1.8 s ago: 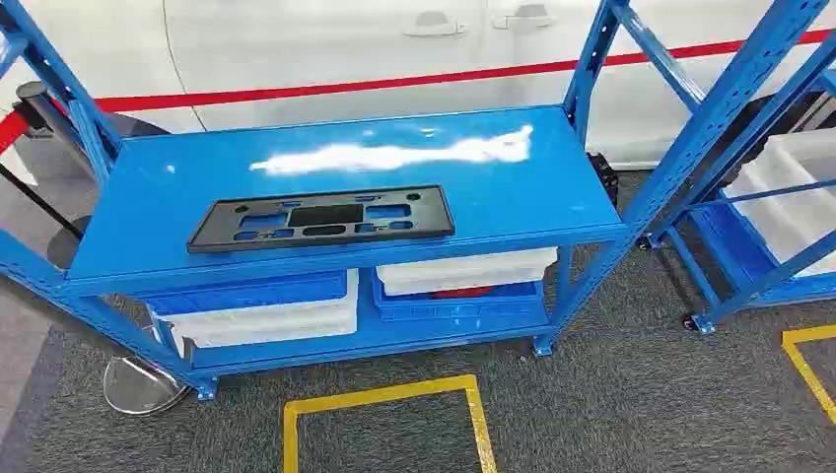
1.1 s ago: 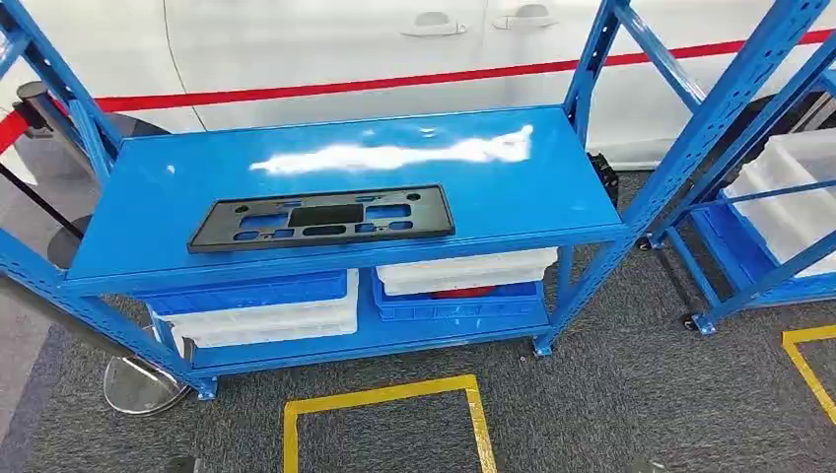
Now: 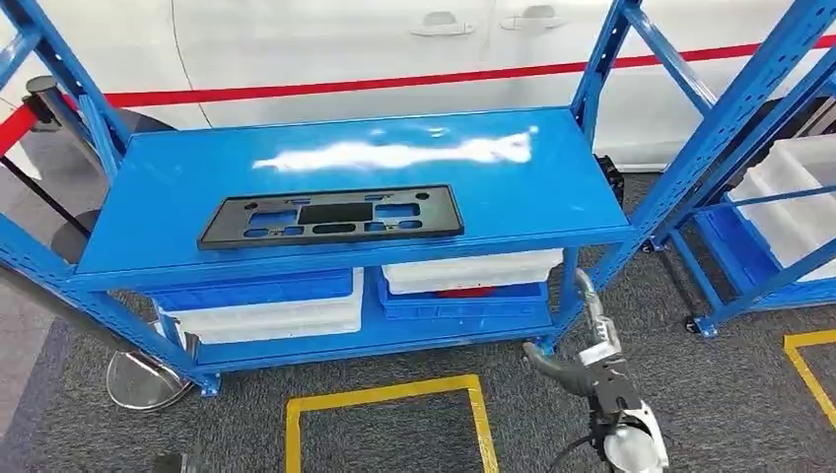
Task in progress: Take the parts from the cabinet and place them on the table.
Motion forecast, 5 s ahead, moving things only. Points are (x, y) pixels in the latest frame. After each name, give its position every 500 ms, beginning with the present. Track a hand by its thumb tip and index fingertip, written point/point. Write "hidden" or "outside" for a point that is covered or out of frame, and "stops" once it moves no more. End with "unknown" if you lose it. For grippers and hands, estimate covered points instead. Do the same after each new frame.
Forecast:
black license plate holder: (334, 216) (331, 218) (335, 219) (324, 223) (343, 222) (330, 227) (330, 235) (336, 244) (343, 254) (324, 273) (335, 284)
right robot hand: (526, 346)/(579, 270) (480, 328)/(503, 248) (438, 308)/(433, 230) (399, 309)/(362, 248) (367, 349)/(324, 300) (341, 364)/(297, 309) (336, 362)/(294, 302) (340, 350)/(302, 287) (344, 337)/(310, 271) (354, 327)/(323, 257) (351, 315)/(316, 257)
left robot hand: outside outside outside (235, 468)/(227, 428) (241, 464)/(231, 420) (249, 464)/(242, 421) (251, 464)/(244, 423) (248, 465)/(241, 424) (246, 466)/(238, 426) (255, 464)/(248, 421) (262, 463)/(253, 418)

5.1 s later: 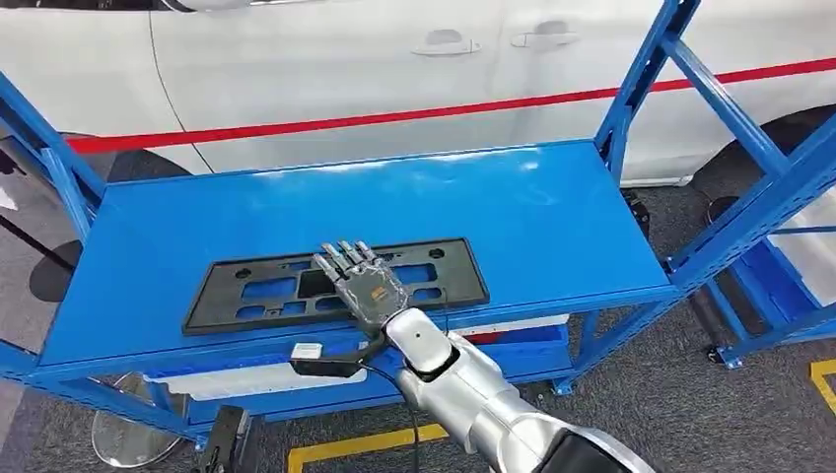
black license plate holder: (337, 285) (329, 289) (332, 280) (441, 72) (598, 93) (651, 145) (661, 198) (668, 238) (681, 273) stops
right robot hand: (350, 314)/(315, 257) (347, 315)/(325, 287) (350, 306)/(330, 278) (432, 111)/(473, 81) (554, 171)/(606, 157) (583, 250)/(641, 245) (585, 317)/(643, 314) (600, 350)/(655, 347) (617, 367)/(670, 365) (627, 371)/(681, 372) (626, 370)/(679, 369)
left robot hand: (263, 463)/(253, 418) (282, 459)/(273, 416) (273, 457)/(263, 413) (251, 469)/(242, 442) outside outside outside outside outside outside outside

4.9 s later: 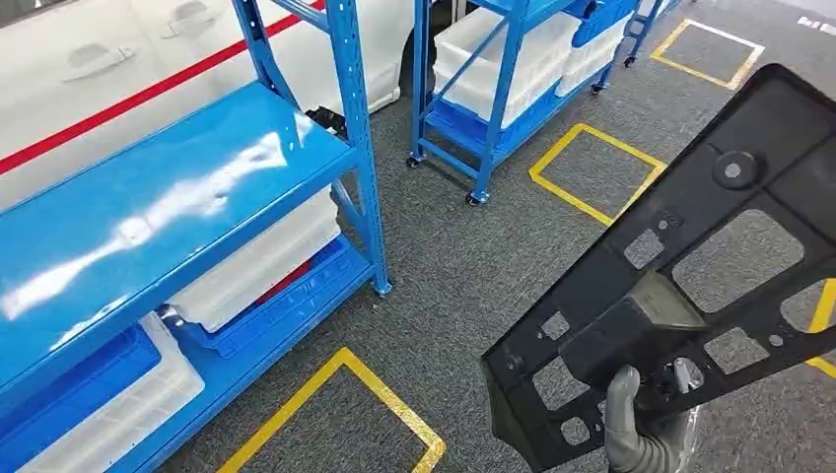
black license plate holder: (690, 277) (673, 277) (596, 264) (621, 272) (642, 280) (650, 284) (650, 284) (650, 290) (650, 297) (647, 302) (645, 296)
right robot hand: (627, 370)/(681, 370) (620, 371)/(671, 367) (547, 353)/(585, 350) (569, 358)/(610, 354) (590, 365)/(632, 359) (601, 368)/(643, 363) (602, 369)/(645, 363) (602, 377)/(645, 371) (603, 385)/(645, 379) (600, 388)/(642, 382) (599, 380)/(640, 374)

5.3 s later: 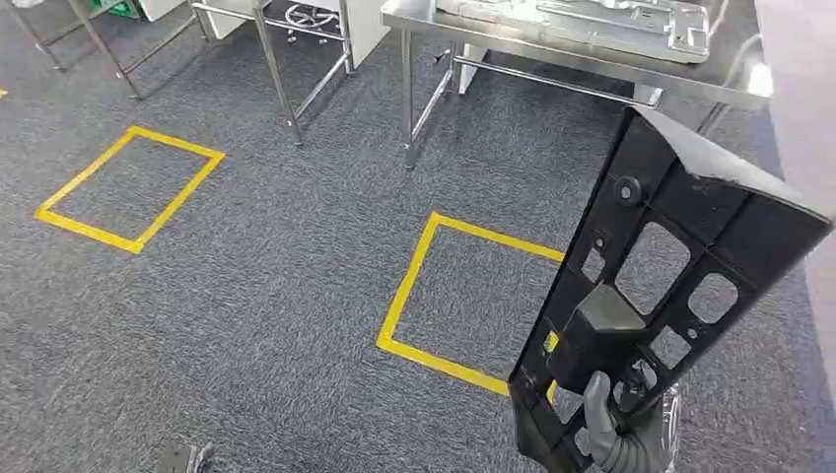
black license plate holder: (645, 290) (644, 284) (645, 284) (641, 284) (636, 282) (655, 233) (657, 192) (589, 188) (522, 184) (462, 183) (432, 196)
right robot hand: (600, 375)/(640, 368) (598, 370)/(640, 362) (599, 367)/(640, 360) (598, 362)/(638, 355) (597, 357)/(635, 349) (626, 293)/(662, 278) (638, 239)/(669, 219) (582, 228)/(597, 203) (526, 216)/(525, 188) (474, 209)/(460, 178) (442, 222)/(425, 193)

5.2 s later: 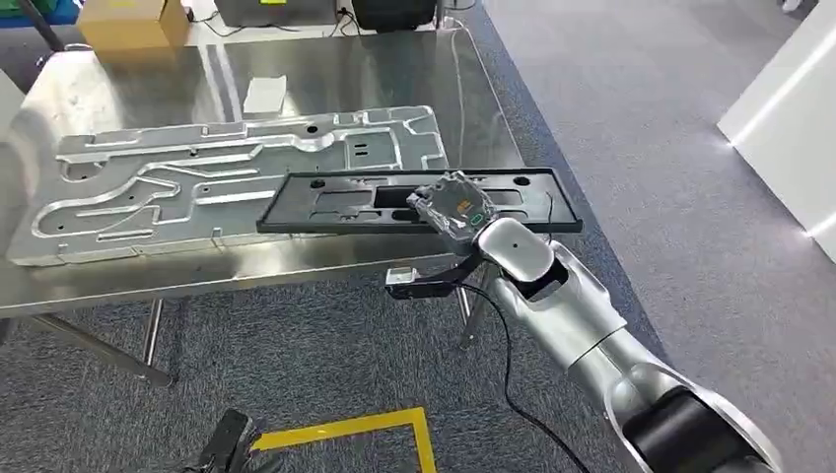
black license plate holder: (421, 201) (411, 212) (406, 215) (396, 209) (373, 206) (353, 194) (350, 176) (347, 178) (345, 192) (371, 221) (375, 228)
right robot hand: (428, 227)/(410, 199) (417, 238)/(400, 211) (412, 239)/(395, 213) (407, 233)/(389, 207) (390, 229)/(372, 202) (374, 218)/(362, 189) (372, 204)/(368, 171) (369, 203)/(365, 171) (360, 210)/(355, 180) (370, 227)/(359, 199) (373, 235)/(364, 208)
left robot hand: (283, 455)/(257, 423) (285, 456)/(258, 424) (284, 451)/(259, 419) (285, 445)/(263, 413) (287, 441)/(265, 409) (285, 441)/(262, 409) (279, 441)/(255, 412) (281, 438)/(256, 409) (281, 435)/(257, 406) (281, 439)/(256, 412) (278, 440)/(251, 415)

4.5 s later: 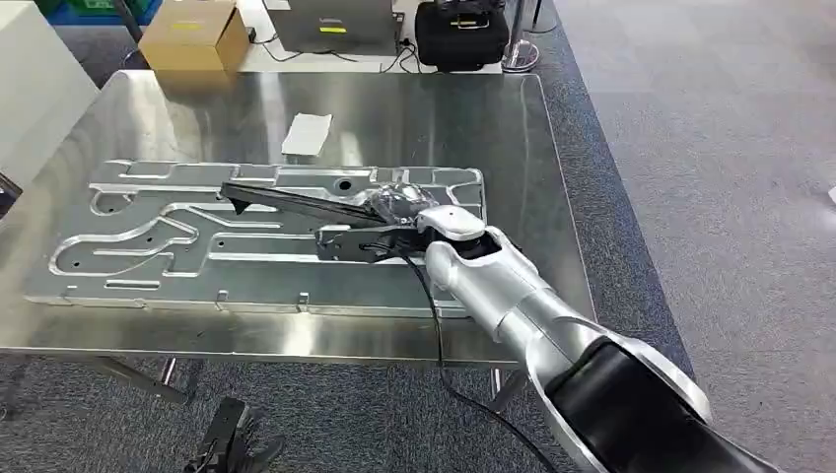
black license plate holder: (371, 221) (375, 228) (379, 235) (391, 235) (388, 232) (391, 230) (390, 230) (396, 228) (391, 201) (398, 169) (457, 139)
right robot hand: (370, 227)/(359, 199) (373, 235)/(364, 208) (380, 246)/(370, 222) (387, 250)/(372, 226) (388, 250)/(375, 225) (323, 222)/(312, 169) (285, 189)/(281, 100) (432, 298)/(426, 222) (595, 395)/(599, 351) (720, 463)/(734, 447) outside
left robot hand: (281, 439)/(256, 412) (278, 440)/(251, 415) (280, 440)/(253, 416) (265, 449)/(258, 423) (248, 451)/(253, 420) (238, 459)/(244, 429) (237, 463)/(242, 434) outside outside outside outside

